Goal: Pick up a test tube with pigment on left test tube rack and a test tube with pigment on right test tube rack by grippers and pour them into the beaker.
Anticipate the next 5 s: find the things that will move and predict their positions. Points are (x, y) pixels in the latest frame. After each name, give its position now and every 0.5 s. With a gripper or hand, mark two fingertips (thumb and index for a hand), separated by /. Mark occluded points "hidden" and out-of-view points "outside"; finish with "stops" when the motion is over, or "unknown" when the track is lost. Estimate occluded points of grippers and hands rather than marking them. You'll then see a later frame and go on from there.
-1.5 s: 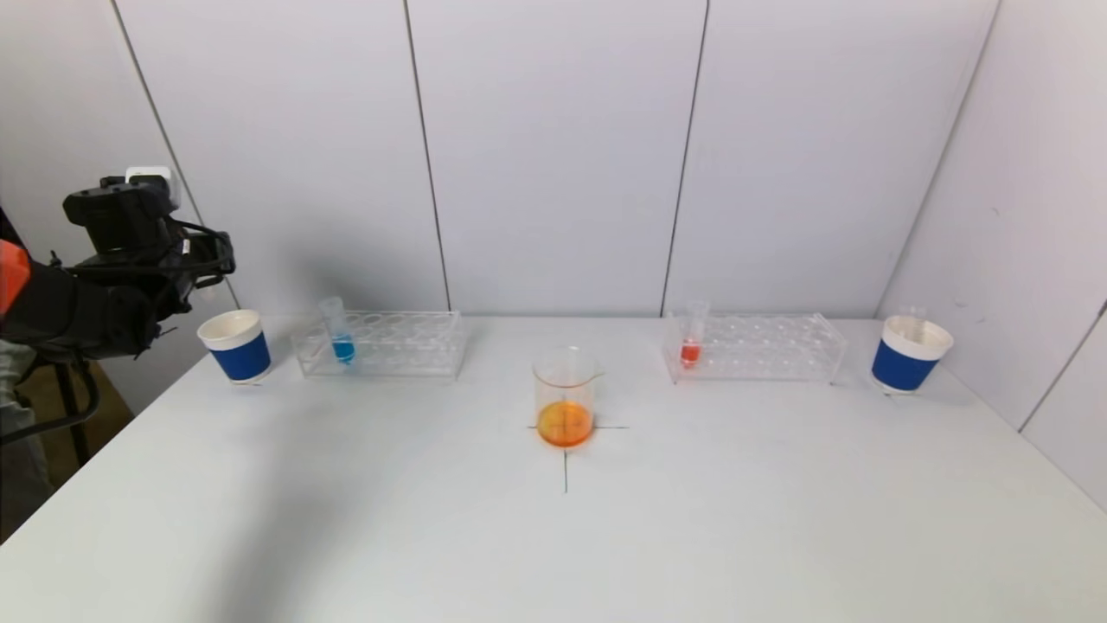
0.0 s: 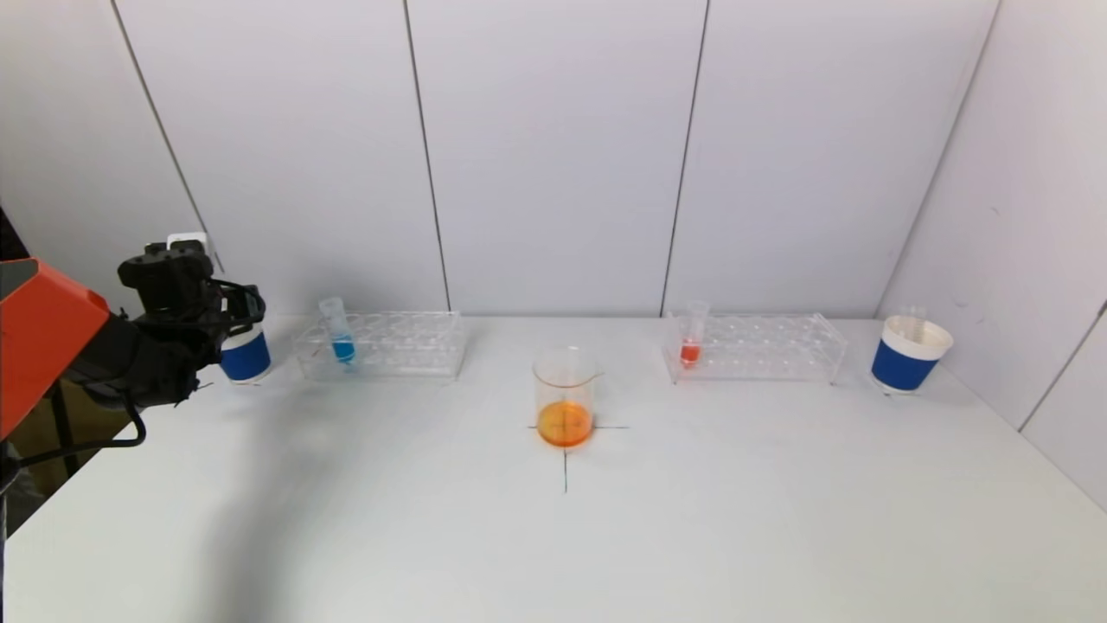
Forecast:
robot's left gripper: (214, 286)/(232, 283) (213, 291)/(231, 288) (213, 291)/(231, 288) (202, 292)/(238, 286) (183, 294)/(255, 282) (179, 287)/(252, 274) (157, 243)/(237, 232) (144, 194)/(240, 185) (75, 218)/(193, 206) outside/(71, 334) outside

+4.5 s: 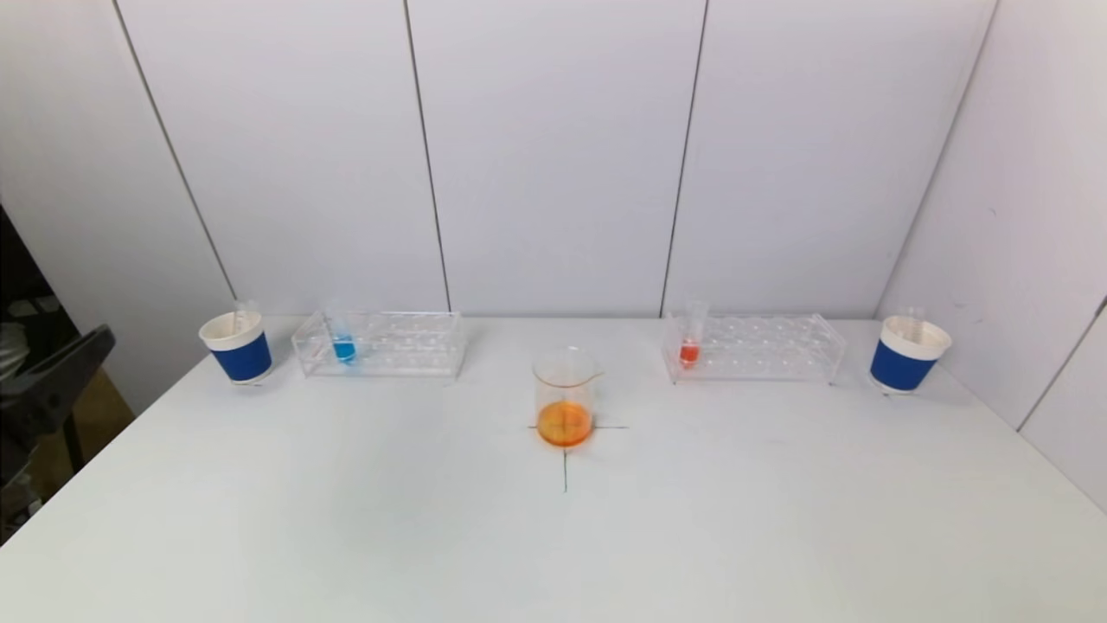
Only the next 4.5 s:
human hand: outside outside outside outside outside (13, 295)/(25, 304) (14, 303)/(25, 314) (22, 310)/(35, 322) (21, 310)/(37, 324) (9, 303)/(27, 326)
robot's left gripper: outside/(80, 322) outside outside outside stops

